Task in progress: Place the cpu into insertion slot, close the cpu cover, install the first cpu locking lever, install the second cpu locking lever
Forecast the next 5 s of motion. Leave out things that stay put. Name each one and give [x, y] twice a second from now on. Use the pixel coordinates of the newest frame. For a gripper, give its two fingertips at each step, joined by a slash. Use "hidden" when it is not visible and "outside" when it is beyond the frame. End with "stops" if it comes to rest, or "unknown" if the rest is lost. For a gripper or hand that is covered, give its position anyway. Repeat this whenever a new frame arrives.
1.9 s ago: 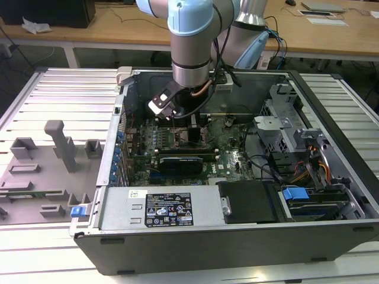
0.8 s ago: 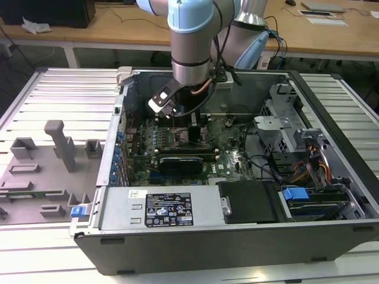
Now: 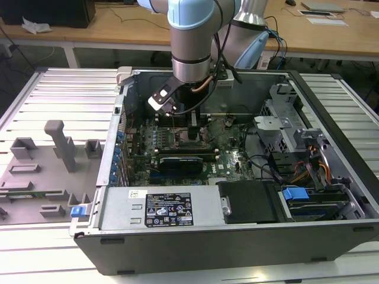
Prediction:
gripper: [193, 140]/[192, 130] [192, 136]/[192, 136] [192, 136]/[192, 136] [190, 136]/[190, 136] [190, 137]/[190, 136] [190, 135]/[190, 135] [190, 131]/[190, 131] [191, 126]/[191, 126] stops

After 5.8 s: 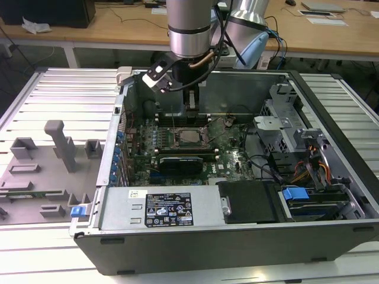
gripper: [191, 122]/[191, 122] [199, 122]/[199, 122] [205, 123]/[205, 122] [212, 123]/[212, 123] [218, 123]/[218, 123] [227, 123]/[227, 123] [233, 125]/[233, 125] [232, 127]/[232, 127] [231, 127]/[231, 127] [227, 127]/[227, 126] [224, 126]/[224, 126]

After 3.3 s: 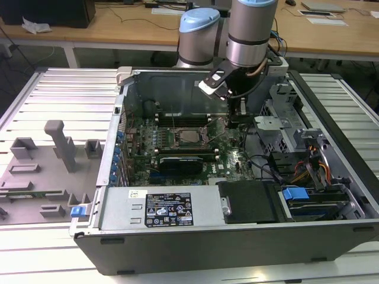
metal CPU socket cover: [213, 130] [213, 129] [212, 129] [212, 129] [212, 129] [209, 128] [206, 127] [203, 127] [195, 133] [190, 136] [190, 136]
gripper: [232, 127]/[232, 127] [232, 127]/[232, 127] [229, 127]/[229, 127] [225, 126]/[225, 126] [224, 126]/[224, 126] [222, 126]/[222, 126] [216, 124]/[216, 124] [210, 123]/[210, 123] [206, 122]/[206, 122] [204, 123]/[204, 123] [197, 125]/[197, 125]

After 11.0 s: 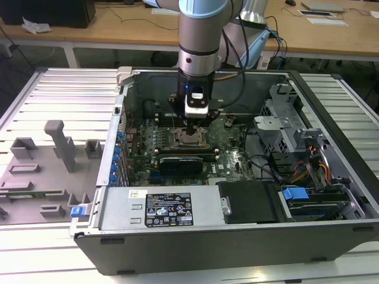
gripper: [191, 133]/[191, 133] [191, 133]/[191, 133] [191, 133]/[191, 133] [191, 133]/[191, 133] [191, 133]/[191, 133] [191, 134]/[191, 134] [189, 135]/[188, 135] [184, 136]/[184, 136] [183, 137]/[182, 137] [181, 137]/[181, 137] [179, 137]/[179, 137]

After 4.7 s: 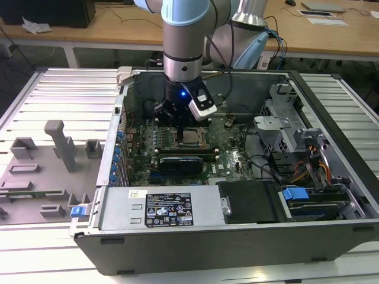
gripper: [180, 136]/[180, 136] [179, 137]/[179, 137] [179, 138]/[179, 138] [180, 138]/[180, 138] [182, 138]/[182, 138] [182, 136]/[182, 136] [184, 135]/[184, 135] [189, 135]/[189, 135] [190, 134]/[190, 134] [191, 127]/[190, 127] [191, 124]/[191, 124]

